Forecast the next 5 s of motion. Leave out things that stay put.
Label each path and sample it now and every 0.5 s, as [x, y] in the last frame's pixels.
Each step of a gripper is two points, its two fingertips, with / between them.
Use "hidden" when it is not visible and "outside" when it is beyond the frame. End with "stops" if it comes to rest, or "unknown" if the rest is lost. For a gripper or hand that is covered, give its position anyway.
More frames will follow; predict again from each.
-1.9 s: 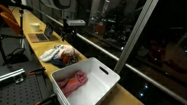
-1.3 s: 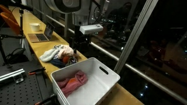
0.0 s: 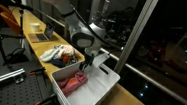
pink shirt with orange print: [72, 83] [72, 83] [72, 83] [73, 84] [74, 84] [79, 84] [91, 76] [93, 49] [71, 27] [68, 27] [65, 33]
gripper: [90, 66]/[82, 72] [88, 78]/[80, 83] [87, 83]/[80, 88] [87, 83]/[84, 85] [87, 85]/[87, 85] [95, 79]/[95, 80] [107, 54]/[106, 54] [102, 16]/[102, 16] outside [71, 3]/[71, 3] [72, 13]/[72, 13]

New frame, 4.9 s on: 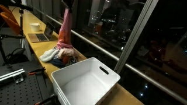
pink shirt with orange print: [65, 33] [67, 35] [66, 40] [67, 48] [67, 48] [67, 48] [67, 48] [67, 48] [67, 48] [65, 49] [63, 49]
cream knitted cloth: [49, 55] [49, 55] [49, 55] [49, 55] [49, 55] [49, 55] [49, 55] [49, 55] [49, 55] [48, 55] [45, 56]
gripper: [72, 13]/[71, 13] [71, 18]/[71, 18] [68, 29]/[67, 29] [70, 31]/[65, 31] [73, 27]/[65, 26] [73, 27]/[65, 27] [75, 31]/[66, 31] [72, 38]/[64, 39] [69, 43]/[62, 44] [66, 47]/[59, 47] [59, 54]/[53, 52]

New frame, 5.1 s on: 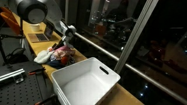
pink shirt with orange print: [62, 49] [62, 49] [66, 48] [71, 42] [78, 33] [84, 24] [94, 13] [103, 13] [103, 35] [94, 60] [84, 86]
peach garment: [64, 53] [64, 53] [65, 53] [67, 52] [69, 51] [72, 50] [77, 47] [86, 51] [88, 71] [89, 79] [89, 86]
light grey cloth: hidden hidden [60, 48] [62, 44] [66, 37] [69, 30] [74, 21] [83, 23] [86, 48] [80, 66] [74, 84]
gripper: [59, 54]/[52, 53] [59, 52]/[56, 51] [63, 48]/[61, 47] [70, 41]/[68, 40] [75, 30]/[73, 30] [79, 20]/[76, 19] [86, 8]/[82, 7] [98, 4]/[94, 3] [101, 24]/[96, 22] [102, 24]/[89, 21] [83, 22]/[72, 19]

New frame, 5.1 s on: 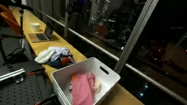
cream knitted cloth: [44, 56] [44, 56] [44, 56] [44, 56] [45, 56] [46, 56] [49, 56] [52, 56] [57, 55] [64, 51] [70, 44]
lavender checkered garment: [60, 53] [60, 53] [60, 53] [60, 53] [60, 53] [61, 54] [64, 55] [66, 56] [69, 56] [76, 50] [85, 41]
navy garment: [58, 63] [58, 63] [58, 63] [58, 63] [58, 63] [59, 63] [59, 63] [60, 64] [61, 64] stops
gripper: [81, 23]/[70, 21] [69, 35]/[61, 33] [60, 42]/[52, 40] [59, 44]/[51, 41] [61, 49]/[53, 47] [61, 55]/[53, 53] [61, 58]/[56, 57] [63, 55]/[62, 55] [70, 51]/[69, 51] [76, 40]/[75, 40] [85, 22]/[83, 22]

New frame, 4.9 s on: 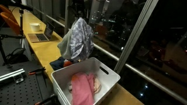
cream knitted cloth: [67, 43] [78, 48] [82, 52] [89, 46] [89, 42] [83, 44] [80, 54] [77, 64] [72, 82] stops
lavender checkered garment: [82, 40] [95, 45] [98, 52] [112, 44] [113, 38] [103, 41] [99, 54] [94, 67] [88, 86] stops
gripper: [81, 24]/[79, 24] [96, 26]/[94, 26] [100, 36]/[98, 36] [115, 22]/[113, 22] [118, 7]/[115, 7] [104, 19]/[101, 19] [101, 34]/[99, 34] [99, 38]/[96, 38] [99, 37]/[87, 36] [85, 37]/[74, 36] [76, 48]/[67, 48]

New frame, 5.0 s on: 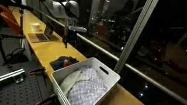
navy garment: [62, 63] [62, 63] [62, 63] [62, 63] [62, 64] [62, 64] [64, 63] [68, 62] [73, 54] [80, 49] [87, 53]
plush carrot with green leaves: [68, 64] [68, 64] [68, 64] [68, 64] [68, 65] [69, 65] [71, 64] [75, 60] [82, 46] [90, 35] [100, 37]
gripper: [76, 48]/[67, 48] [72, 56]/[63, 56] [70, 61]/[61, 61] [71, 65]/[62, 65] [70, 68]/[61, 68] [70, 69]/[62, 69] [70, 68]/[67, 68] [72, 62]/[71, 62] [78, 46]/[76, 46] [86, 36]/[84, 36] [95, 38]/[93, 38]

